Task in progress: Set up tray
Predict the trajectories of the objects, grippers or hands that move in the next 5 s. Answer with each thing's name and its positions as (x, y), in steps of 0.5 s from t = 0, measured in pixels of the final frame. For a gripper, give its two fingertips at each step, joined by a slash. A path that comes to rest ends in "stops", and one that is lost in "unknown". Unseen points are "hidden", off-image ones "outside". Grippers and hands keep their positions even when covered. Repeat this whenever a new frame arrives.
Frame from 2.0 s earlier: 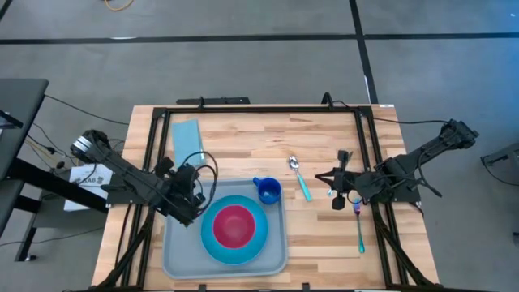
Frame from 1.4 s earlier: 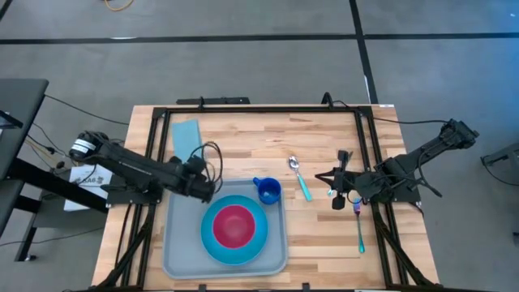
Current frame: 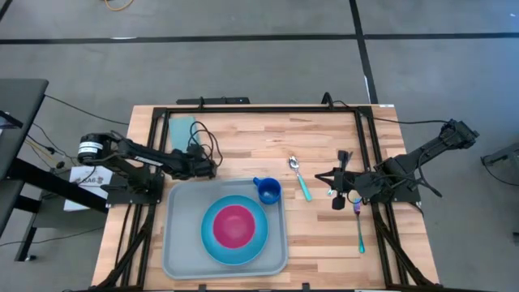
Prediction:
light blue napkin: (184, 143) (185, 143) (186, 144) (186, 144) (185, 144) (183, 144) (188, 170) (191, 197) (186, 225) (188, 232) (188, 233)
robot's left gripper: (197, 160)/(199, 161) (196, 159)/(196, 159) (199, 159)/(200, 160) (199, 156)/(205, 161) (199, 156)/(206, 160) (197, 156)/(198, 157) (197, 162)/(198, 162) (195, 209)/(195, 209) (194, 248)/(195, 248) (202, 257)/(205, 261) (197, 257)/(201, 262)

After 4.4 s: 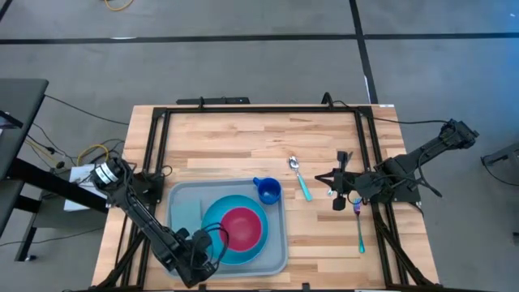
spoon with teal handle: (300, 178) (300, 178) (300, 178) (300, 178) (300, 178) (300, 178) (299, 178) (298, 178) (298, 179) (281, 176) (262, 186)
robot's left gripper: (202, 255)/(204, 258) (197, 255)/(201, 261) (214, 255)/(216, 259) (250, 215)/(251, 218) (263, 177)/(264, 180) (263, 161)/(266, 168) (263, 170)/(266, 176) (264, 181)/(267, 189) (251, 177)/(254, 185) (231, 175)/(235, 182) (224, 192)/(229, 199)
robot's right gripper: (315, 178)/(315, 177) (315, 177)/(315, 177) (314, 178)/(314, 176) (313, 181)/(314, 174) (303, 176)/(307, 169) (296, 180)/(299, 175) (297, 177)/(300, 173) (300, 175)/(301, 174) (297, 180)/(298, 179) (279, 179)/(280, 177) (248, 183)/(250, 181)

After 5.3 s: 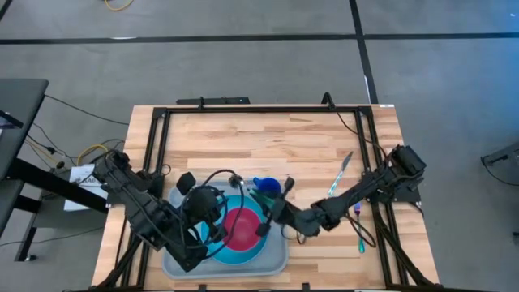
spoon with teal handle: (251, 192) (252, 191) (252, 192) (252, 192) (250, 193) (238, 203) (204, 233) (182, 245) (182, 243) (187, 241) (194, 238)
robot's left gripper: (225, 191)/(229, 197) (234, 184)/(240, 193) (234, 184)/(241, 192) (235, 173)/(243, 181) (239, 176)/(239, 177) (227, 192)/(227, 192) (204, 232)/(204, 232) (186, 238)/(186, 238) (176, 218)/(176, 218) (184, 220)/(184, 220) (192, 218)/(192, 218)
robot's right gripper: (251, 191)/(252, 189) (253, 195)/(255, 193) (256, 192)/(257, 190) (255, 195)/(256, 193) (253, 193)/(256, 189) (257, 198)/(259, 194) (272, 201)/(274, 198) (273, 207)/(276, 203) (270, 211)/(273, 208) (261, 208)/(263, 204) (256, 204)/(258, 200)

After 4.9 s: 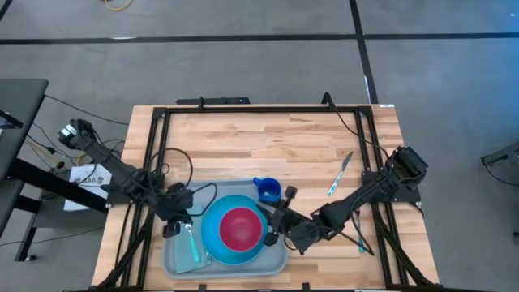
light blue napkin: (190, 238) (190, 238) (190, 237) (190, 237) (190, 236) (188, 231) (187, 226) (187, 226) (187, 225) stops
spoon with teal handle: (192, 239) (197, 234) (199, 235) (199, 235) (198, 234) (197, 227) (195, 222) (195, 226) (195, 225) stops
robot's left gripper: (191, 219)/(191, 219) (196, 209)/(197, 211) (197, 204)/(198, 210) (197, 210)/(199, 216) (183, 236)/(183, 237) (178, 236)/(178, 236) (178, 221)/(178, 221) (183, 212)/(183, 212) (182, 208)/(182, 208) stops
robot's right gripper: (256, 205)/(258, 201) (258, 206)/(259, 202) (260, 205)/(262, 201) (260, 205)/(262, 201) (262, 208)/(263, 204) (262, 207)/(263, 203) (261, 205)/(263, 202) (261, 206)/(263, 202) (261, 206)/(263, 202) (261, 206)/(263, 202) (277, 217)/(278, 213)

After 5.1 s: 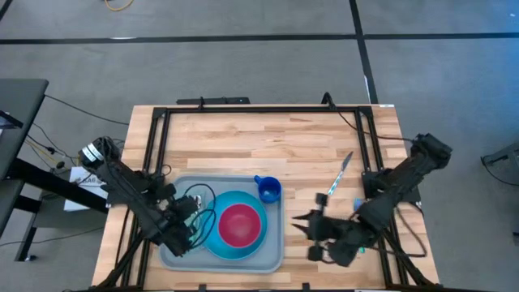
robot's left gripper: (187, 204)/(187, 204) (218, 206)/(218, 207) (224, 188)/(227, 193) stops
robot's right gripper: (291, 222)/(292, 217) (329, 225)/(331, 222) (328, 225)/(329, 221) (342, 215)/(343, 212) (355, 223)/(358, 221) (358, 225)/(362, 224) (356, 220)/(359, 219) (356, 220)/(360, 219) (356, 221)/(360, 220) (356, 218)/(360, 217) (357, 215)/(361, 213)

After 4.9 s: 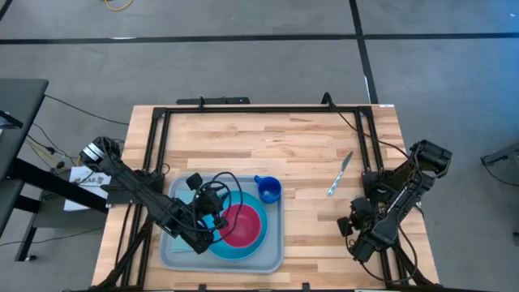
iridescent fork: hidden hidden (354, 221) (333, 214) (307, 204) (302, 199) (298, 193) stops
robot's left gripper: (227, 186)/(230, 190) (227, 186)/(230, 191) (227, 186)/(230, 191) (234, 193)/(237, 197) (266, 201)/(268, 206) (279, 192)/(282, 196) (284, 179)/(287, 183) (285, 172)/(288, 177) (288, 174)/(288, 174) (292, 187)/(292, 188) (277, 185)/(281, 191)
robot's right gripper: (357, 215)/(361, 214) (357, 216)/(360, 215) (353, 214)/(354, 214) (329, 211)/(330, 211) (297, 192)/(297, 192) (292, 185)/(292, 185) stops

